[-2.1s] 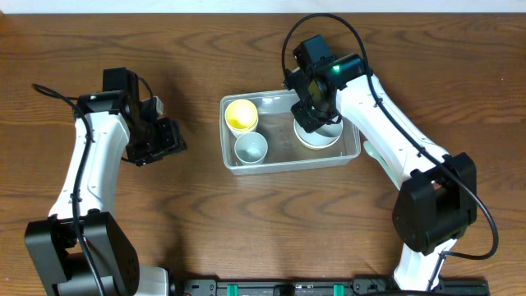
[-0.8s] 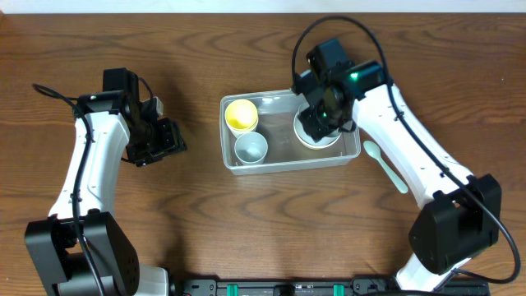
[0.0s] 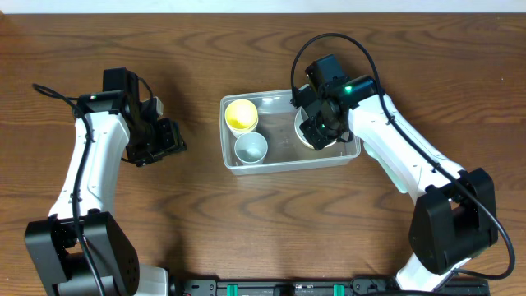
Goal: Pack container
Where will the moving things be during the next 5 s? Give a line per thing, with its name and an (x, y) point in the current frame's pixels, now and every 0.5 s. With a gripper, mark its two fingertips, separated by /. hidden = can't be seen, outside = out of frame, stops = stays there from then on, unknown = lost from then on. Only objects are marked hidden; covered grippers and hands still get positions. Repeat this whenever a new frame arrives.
pale blue bowl: (321, 123) (324, 123) (325, 120) (327, 109) (325, 121) stops
robot's right gripper: (313, 138)/(316, 136) (315, 136)/(315, 136) (317, 133)/(317, 133) (321, 120)/(321, 120) (315, 129)/(332, 115) (333, 107)/(357, 98) (425, 109)/(463, 110) (406, 136)/(438, 134) (401, 143)/(429, 141) (407, 141)/(423, 140) (410, 138)/(414, 137)

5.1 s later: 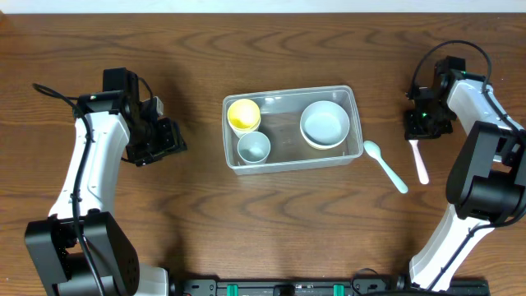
pale pink fork: (417, 154) (413, 137) (354, 117) (314, 136) (306, 146) (301, 146) stops
robot's right gripper: (409, 137)/(414, 137) (408, 127)/(413, 127) (340, 88)/(345, 84) (291, 137)/(293, 132) (292, 151)/(297, 133) (296, 140)/(307, 123) (420, 86)/(451, 81) (390, 140)/(412, 131) (368, 157)/(387, 147) (368, 152)/(389, 142) (368, 160)/(390, 151)

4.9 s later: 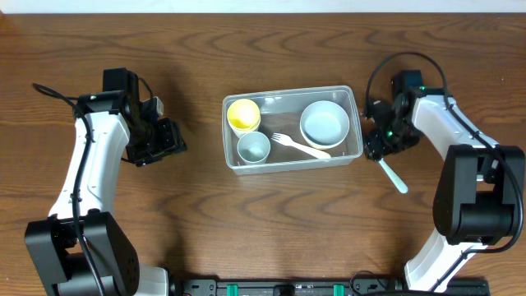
mint green spoon: (385, 166) (385, 166) (385, 166) (384, 166) (383, 159) (380, 126) (328, 132) (312, 144) (310, 156) (309, 161) (309, 161)
robot's left gripper: (162, 155)/(185, 148) (162, 155)/(185, 147) (162, 155)/(185, 147) (162, 155)/(185, 147) (162, 155)/(184, 147) (162, 155)/(184, 147) (162, 155)/(184, 147) (162, 155)/(184, 147) (162, 155)/(184, 148) (172, 136)/(210, 135) (177, 127)/(218, 133)
robot's right gripper: (368, 155)/(390, 145) (367, 159)/(389, 149) (365, 155)/(377, 148) (366, 154)/(375, 149) (366, 153)/(375, 149) (368, 104)/(379, 100) (300, 128)/(305, 116) (290, 142)/(294, 129) (285, 155)/(299, 118) (334, 91)/(374, 76) (382, 77)/(426, 77)

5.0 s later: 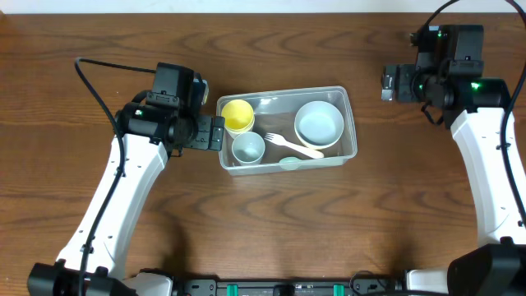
robot's left gripper: (177, 127)/(218, 133) (156, 124)/(203, 131) (136, 181)/(185, 183) (130, 190)/(178, 186) (130, 190)/(178, 186) (130, 190)/(178, 186) (130, 190)/(178, 186) (130, 190)/(178, 186) (130, 190)/(178, 186) (130, 190)/(178, 186) (129, 211)/(175, 205)
robot's right gripper: (382, 77)/(426, 77) (395, 83)/(443, 84) (397, 158)/(446, 162) (405, 175)/(453, 182) (400, 197)/(448, 204) (403, 206)/(450, 212) (391, 174)/(436, 176) (380, 165)/(425, 163) stops

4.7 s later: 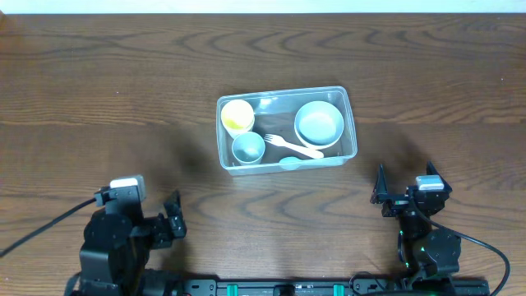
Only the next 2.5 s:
robot's left gripper: (129, 197)/(177, 192) (130, 203)/(174, 196) (137, 174)/(181, 173) (134, 167)/(180, 168) stops

